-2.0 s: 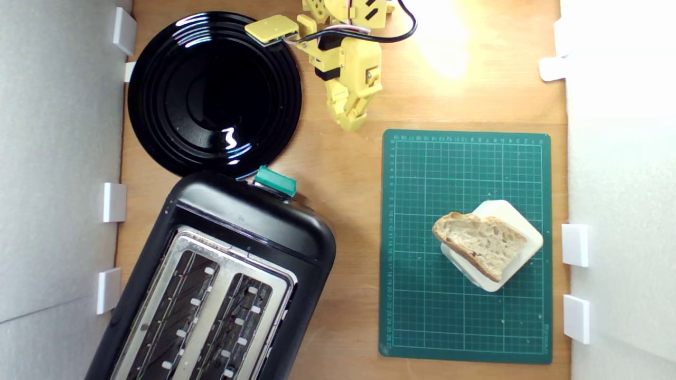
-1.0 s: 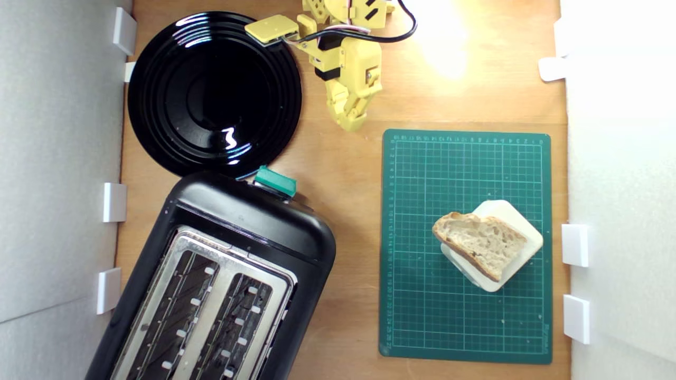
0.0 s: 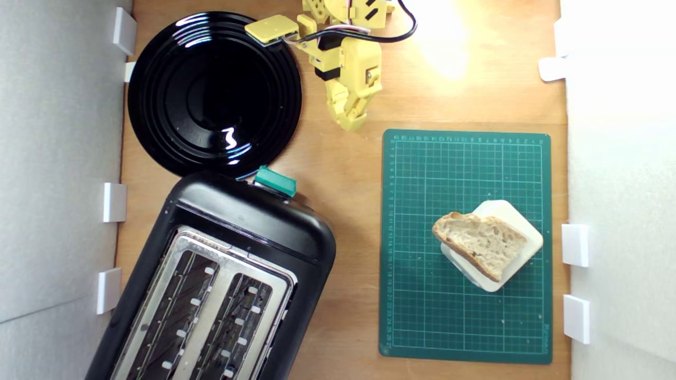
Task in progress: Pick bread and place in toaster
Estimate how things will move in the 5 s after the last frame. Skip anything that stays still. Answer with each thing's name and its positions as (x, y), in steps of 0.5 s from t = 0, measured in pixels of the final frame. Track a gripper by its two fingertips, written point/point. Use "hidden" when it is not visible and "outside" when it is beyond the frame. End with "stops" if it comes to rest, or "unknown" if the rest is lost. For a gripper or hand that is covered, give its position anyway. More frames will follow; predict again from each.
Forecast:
yellow gripper: (344, 126)/(351, 129) (345, 126)/(351, 129) (348, 128)/(354, 131) (348, 141)/(355, 144) (350, 169)/(357, 172) (352, 197)/(359, 200) (359, 224)/(366, 227) (381, 220)/(388, 223) (406, 209)/(414, 211) (432, 198)/(440, 199) (436, 196)/(444, 197)

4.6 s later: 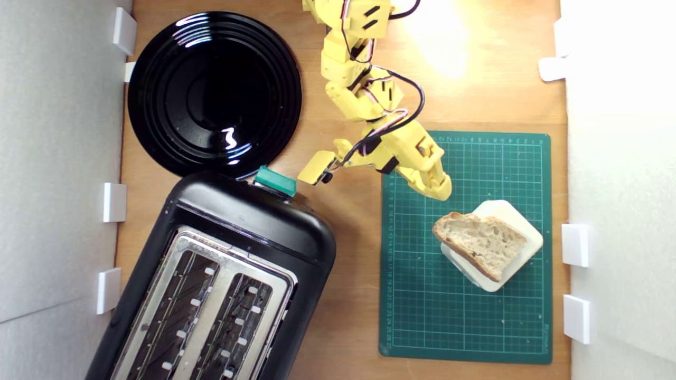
yellow gripper: (437, 195)/(445, 196) (436, 197)/(443, 198) (432, 198)/(445, 201) (425, 202)/(448, 208) (422, 210)/(448, 220) (428, 215)/(455, 224) (433, 214)/(460, 223) (438, 212)/(463, 222) (437, 221)/(461, 232) (439, 222)/(465, 233) (439, 226)/(465, 237)

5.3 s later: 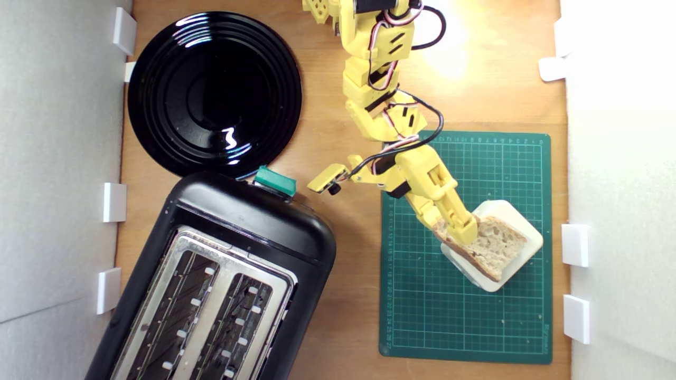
slice of bread: (483, 244) (486, 249) (485, 252) (512, 275) (511, 292) (442, 272) (332, 223) (232, 180) (199, 212) (191, 239) (180, 251)
yellow gripper: (440, 228)/(469, 240) (445, 231)/(464, 238) (448, 233)/(463, 239) (459, 246)/(482, 252) (449, 255)/(478, 256) (388, 229)/(428, 229) (296, 175)/(341, 182) (207, 125)/(254, 145) (170, 160)/(218, 182) (160, 192)/(208, 212) (149, 206)/(195, 225)

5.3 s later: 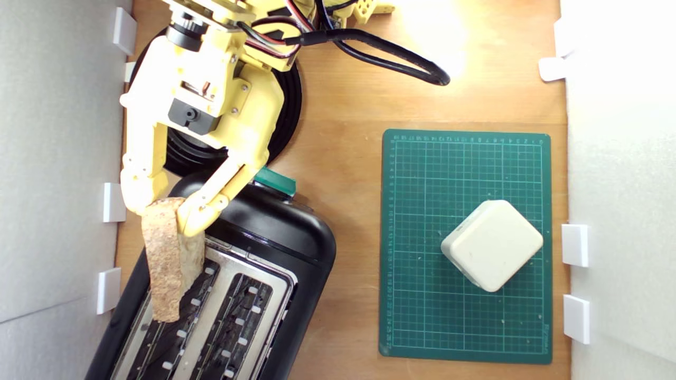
slice of bread: (172, 257) (174, 268) (172, 276) (171, 290) (178, 304) (183, 307) stops
yellow gripper: (142, 212)/(186, 232) (142, 225)/(185, 245) (140, 233)/(183, 253) (141, 248)/(182, 269) (150, 265)/(192, 284) (157, 269)/(205, 290) (149, 265)/(207, 291) (206, 226)/(256, 244) (286, 182)/(324, 190) (357, 148)/(384, 154) (356, 140)/(368, 145)

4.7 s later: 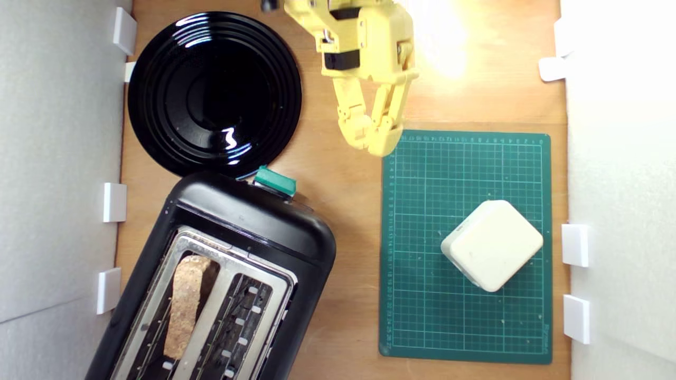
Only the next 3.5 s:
yellow gripper: (360, 146)/(376, 153) (354, 136)/(363, 139) (353, 135)/(362, 139) (355, 129)/(363, 133) (346, 130)/(354, 133) stops

